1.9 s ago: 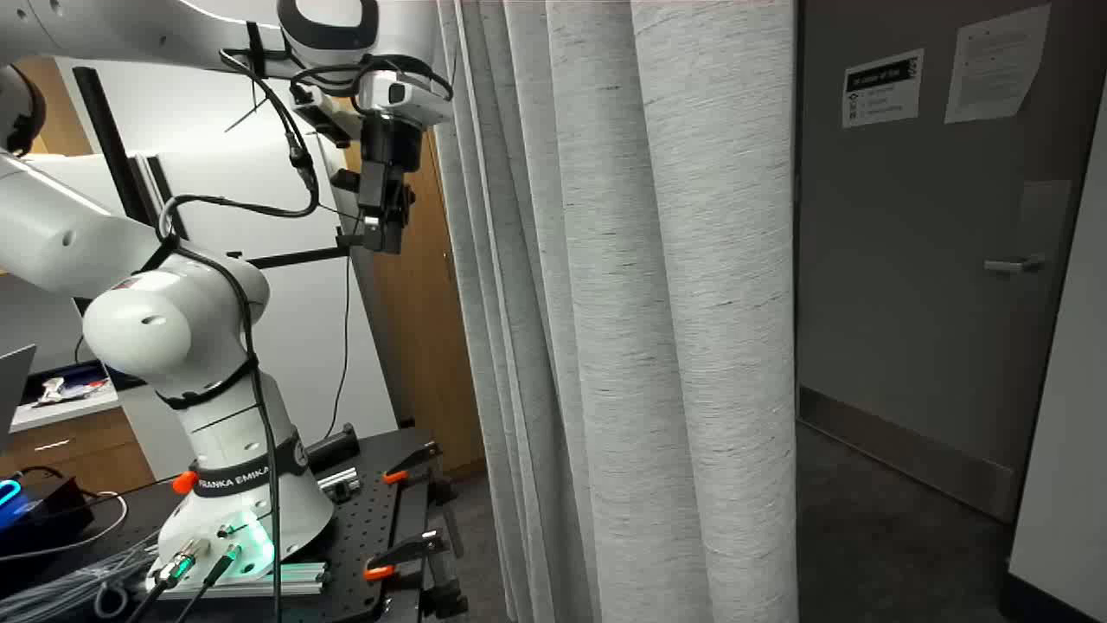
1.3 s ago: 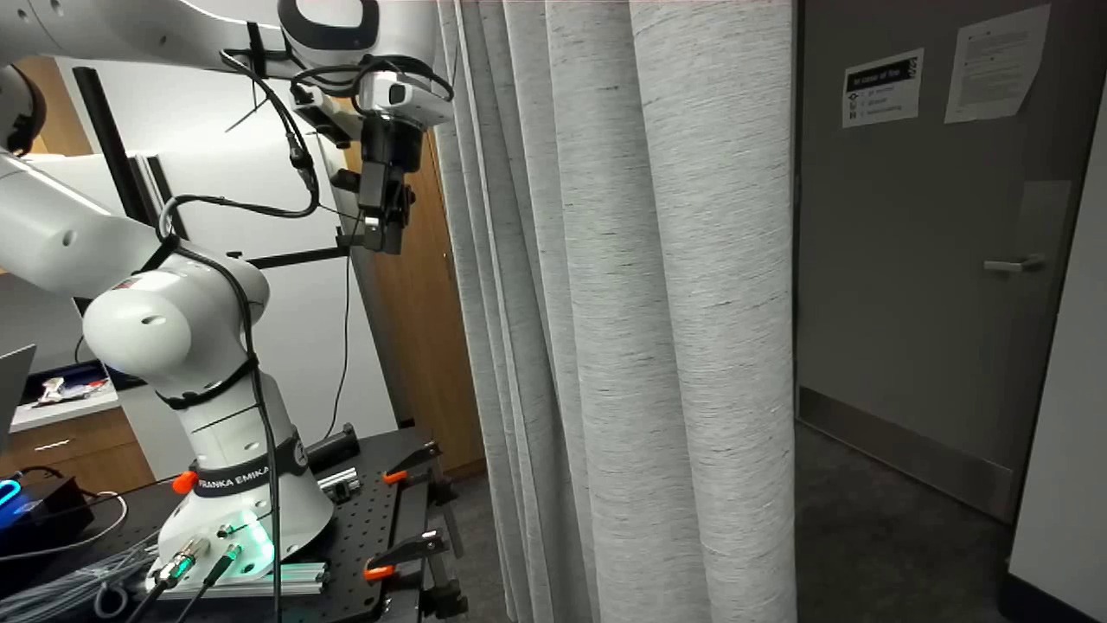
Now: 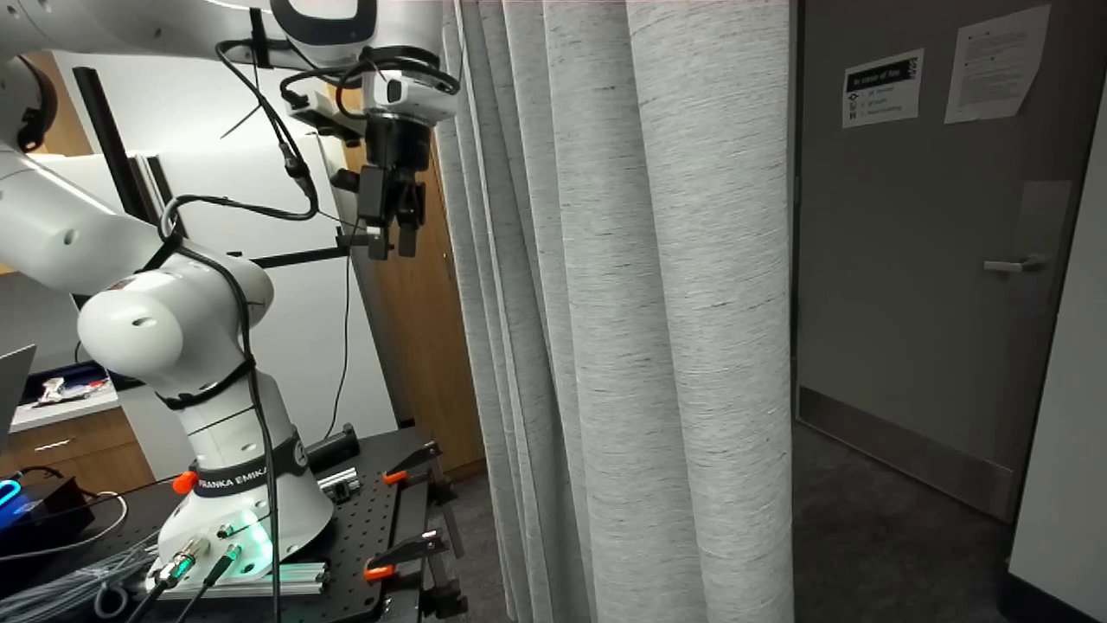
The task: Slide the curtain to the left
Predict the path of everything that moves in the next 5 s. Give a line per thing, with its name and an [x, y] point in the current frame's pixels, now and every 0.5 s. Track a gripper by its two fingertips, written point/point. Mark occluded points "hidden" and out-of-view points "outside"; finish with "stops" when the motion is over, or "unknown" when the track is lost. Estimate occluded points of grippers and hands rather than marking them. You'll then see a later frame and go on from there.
gripper: [379, 258]/[405, 257] [368, 278]/[409, 268] [352, 297]/[402, 280] [353, 296]/[403, 280] [353, 297]/[403, 280] [352, 298]/[405, 282] [351, 298]/[405, 282] [410, 294]/[457, 275] [477, 287]/[514, 264] [540, 228]/[570, 206] [557, 198]/[586, 174]

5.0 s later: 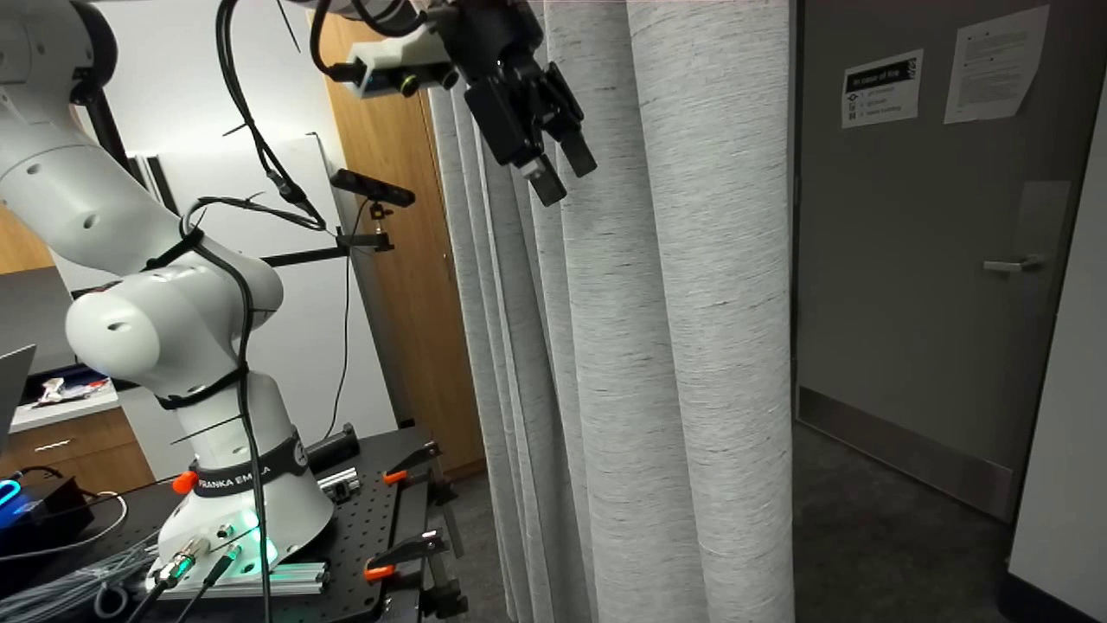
light grey curtain: [631, 303] [631, 303] [631, 303] [631, 303] [631, 303] [631, 303] [635, 303] [641, 303] [636, 305] [612, 308] [567, 311]
gripper: [557, 198]/[586, 174] [578, 196]/[591, 184] [630, 152]/[615, 152] [686, 64]/[659, 76] [692, 61]/[665, 64] [694, 57]/[666, 61] outside/[679, 17] outside outside [641, 30]/[640, 31] [556, 43]/[556, 44]

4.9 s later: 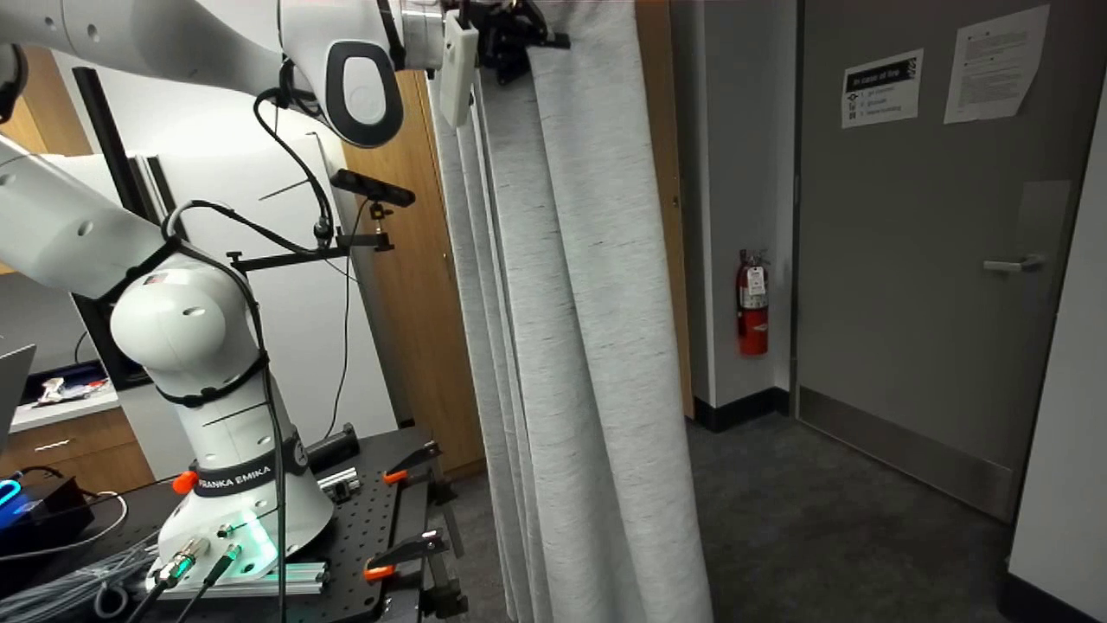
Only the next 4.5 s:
light grey curtain: [571, 311] [546, 311] [543, 310] [550, 311] [538, 311] [532, 314] [527, 318] stops
gripper: [565, 42]/[565, 44] [521, 48]/[521, 49] [527, 50]/[527, 51] [514, 54]/[514, 55] [470, 70]/[470, 71] [460, 78]/[460, 79] [465, 79]/[465, 80] [456, 78]/[456, 79] stops

